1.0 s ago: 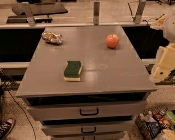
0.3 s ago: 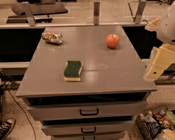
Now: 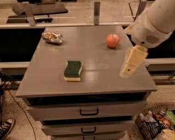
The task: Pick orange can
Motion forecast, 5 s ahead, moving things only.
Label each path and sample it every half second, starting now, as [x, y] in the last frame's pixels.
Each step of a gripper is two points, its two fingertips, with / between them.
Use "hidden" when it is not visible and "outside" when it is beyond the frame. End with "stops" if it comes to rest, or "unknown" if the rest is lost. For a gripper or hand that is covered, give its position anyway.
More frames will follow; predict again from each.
robot gripper: [124, 75]/[125, 31] [91, 62]/[98, 26] [74, 57]/[84, 25] [66, 55]/[77, 26] [57, 52]/[70, 27] [50, 46]/[61, 25] [48, 45]/[57, 27] [48, 46]/[56, 30] [48, 47]/[54, 32] [49, 43]/[53, 33] [48, 41]/[52, 31]

